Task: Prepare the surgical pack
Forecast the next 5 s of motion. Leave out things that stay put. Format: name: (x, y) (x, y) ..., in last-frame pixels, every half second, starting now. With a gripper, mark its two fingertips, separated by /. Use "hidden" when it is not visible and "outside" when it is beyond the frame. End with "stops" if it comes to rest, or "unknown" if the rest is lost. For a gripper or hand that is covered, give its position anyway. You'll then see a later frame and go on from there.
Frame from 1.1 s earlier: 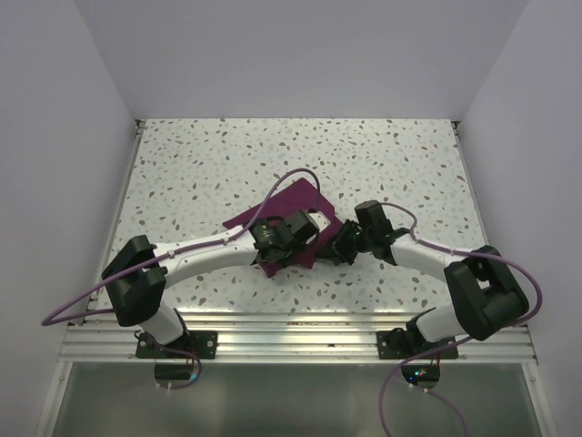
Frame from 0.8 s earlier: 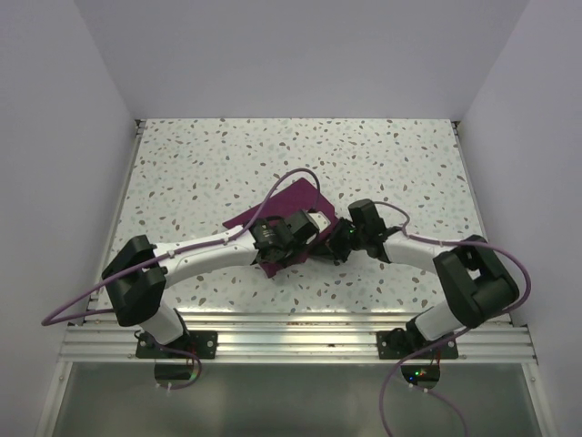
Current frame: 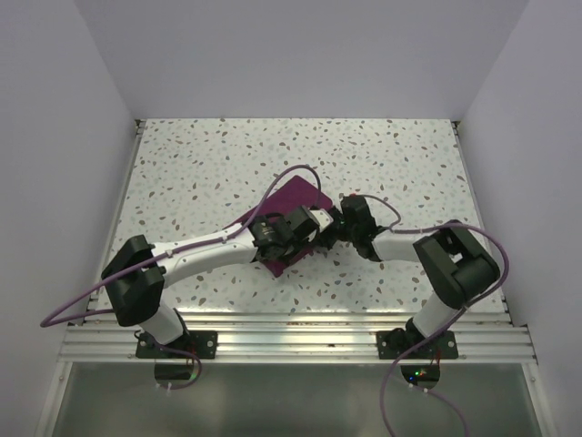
robot's left gripper: (287, 250)/(287, 250) (290, 250)/(290, 250) (290, 250)/(290, 250) (290, 250)/(290, 250) (292, 249)/(292, 249) (293, 250)/(293, 250) (293, 250)/(293, 250) (293, 250)/(293, 250) (293, 250)/(293, 250) (293, 250)/(293, 250) (291, 250)/(298, 258)
robot's right gripper: (296, 234)/(296, 234) (303, 238)/(303, 238) (321, 239)/(322, 239) (307, 242)/(307, 242) (297, 245)/(297, 245) (304, 244)/(304, 244) (307, 246)/(307, 246) (300, 252)/(300, 252) (304, 249)/(304, 249) (299, 249)/(299, 249) (296, 246)/(296, 246)

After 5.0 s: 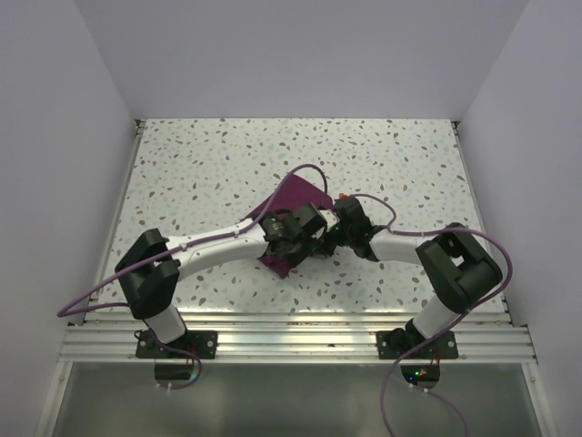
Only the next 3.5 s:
robot's left gripper: (291, 250)/(299, 258) (284, 227)/(293, 233) (301, 230)/(304, 232) (298, 251)/(300, 252) (296, 248)/(298, 249) (292, 259)/(294, 260) (286, 237)/(293, 241) (232, 217)/(261, 219)
robot's right gripper: (296, 246)/(296, 246) (321, 243)/(321, 243) (315, 213)/(315, 213) (310, 236)/(310, 236) (310, 226)/(310, 226) (313, 254)/(313, 254) (322, 228)/(326, 230) (341, 239)/(369, 245)

